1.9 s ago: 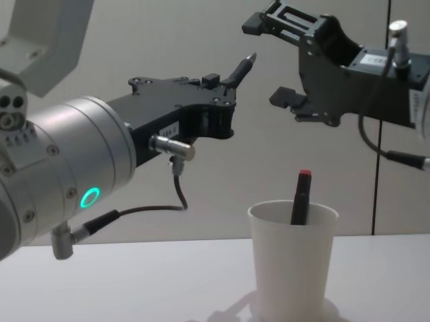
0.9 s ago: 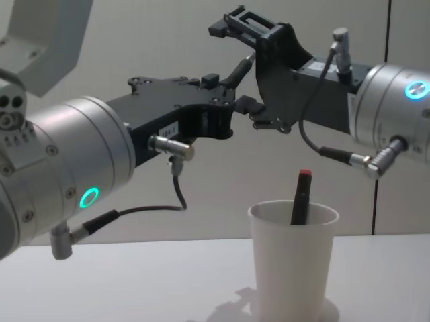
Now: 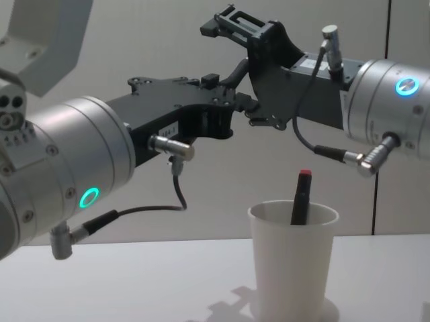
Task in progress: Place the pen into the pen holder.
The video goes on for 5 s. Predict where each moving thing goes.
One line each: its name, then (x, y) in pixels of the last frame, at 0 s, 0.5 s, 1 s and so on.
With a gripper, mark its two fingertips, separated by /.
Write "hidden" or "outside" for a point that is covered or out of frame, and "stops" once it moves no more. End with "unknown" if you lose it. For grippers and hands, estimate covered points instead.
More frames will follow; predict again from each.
black pen with silver tip: (212, 109) (212, 109) (212, 109) (212, 109) (212, 109) (212, 109) (212, 109) (211, 109) (211, 109) (211, 109) (218, 102)
left gripper: (212, 79)/(225, 84) (212, 79)/(225, 84) (212, 79)/(225, 84) (212, 79)/(225, 84) (212, 79)/(225, 84) (212, 79)/(225, 84) (212, 79)/(225, 84) (212, 79)/(225, 84) (212, 79)/(226, 83) (204, 76)/(238, 85) (188, 72)/(257, 89)
right gripper: (205, 31)/(230, 102) (208, 39)/(234, 108) (207, 42)/(232, 112) (204, 45)/(230, 114) (204, 43)/(230, 113) (206, 44)/(230, 110) (210, 54)/(227, 100) (216, 67)/(224, 88) (218, 72)/(222, 83) (218, 72)/(222, 83) (223, 65)/(228, 76)

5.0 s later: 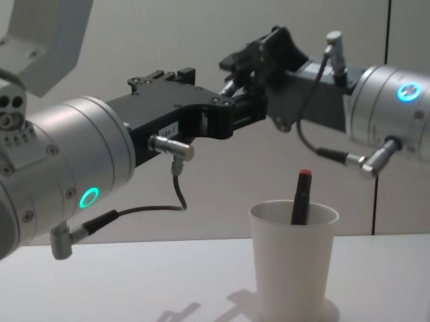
black pen with silver tip: (218, 102) (293, 55) (367, 21) (407, 18) (399, 30) (390, 43) (323, 112) (292, 127) (290, 181) (289, 229) (281, 242)
left gripper: (188, 72)/(257, 89) (185, 72)/(261, 89) (168, 73)/(246, 93) (120, 75)/(192, 97) (60, 75)/(122, 95) (0, 74)/(51, 93) (0, 71)/(36, 90) (0, 71)/(32, 89) stops
right gripper: (223, 65)/(228, 76) (302, 24)/(308, 29) (349, 0)/(356, 0) outside outside (396, 0)/(407, 0) (322, 65)/(335, 66) (287, 80)/(300, 81) (274, 93)/(298, 92) (268, 100)/(311, 94) (296, 87)/(362, 80)

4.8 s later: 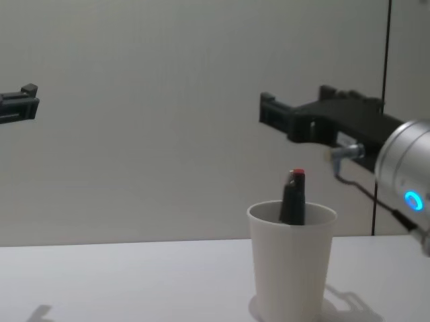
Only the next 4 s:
left gripper: (0, 70)/(30, 89) (0, 70)/(30, 89) (0, 87)/(69, 109) (77, 114)/(146, 140) (130, 132)/(194, 154) (151, 139)/(213, 160) stops
right gripper: (266, 97)/(326, 90) (342, 72)/(417, 66) outside outside outside outside (425, 107)/(429, 105) (402, 136)/(429, 135) (378, 165)/(429, 164)

